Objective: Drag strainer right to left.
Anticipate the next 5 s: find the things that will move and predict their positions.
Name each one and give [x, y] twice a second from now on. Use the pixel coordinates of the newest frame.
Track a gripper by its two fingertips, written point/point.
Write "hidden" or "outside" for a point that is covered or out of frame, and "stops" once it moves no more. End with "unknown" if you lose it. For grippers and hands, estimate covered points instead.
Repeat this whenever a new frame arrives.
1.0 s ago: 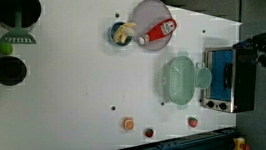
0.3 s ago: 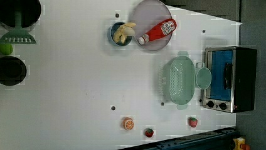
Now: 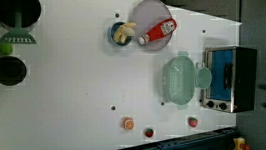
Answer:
green oval strainer: [180, 80] [180, 80] [180, 80] [180, 80] [180, 80] [175, 80] [166, 81] [157, 82] [147, 83] [132, 85] [113, 86]
black robot gripper: [262, 86]/[263, 106] [192, 88]/[200, 104] [181, 71]/[184, 88] [172, 73]/[172, 90] [170, 71]/[170, 88] [165, 71]/[166, 89] [156, 71]/[158, 89] [145, 71]/[147, 90] [135, 72]/[137, 90] [118, 72]/[121, 92] [96, 74]/[99, 95]

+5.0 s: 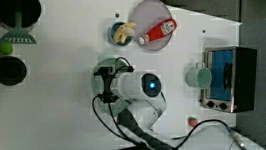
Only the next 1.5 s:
green oval strainer: [111, 87] [109, 88] [107, 90] [105, 91]
black robot gripper: [94, 74]/[98, 95] [109, 77]/[115, 99] [128, 79]/[136, 102] [147, 80]/[156, 104]

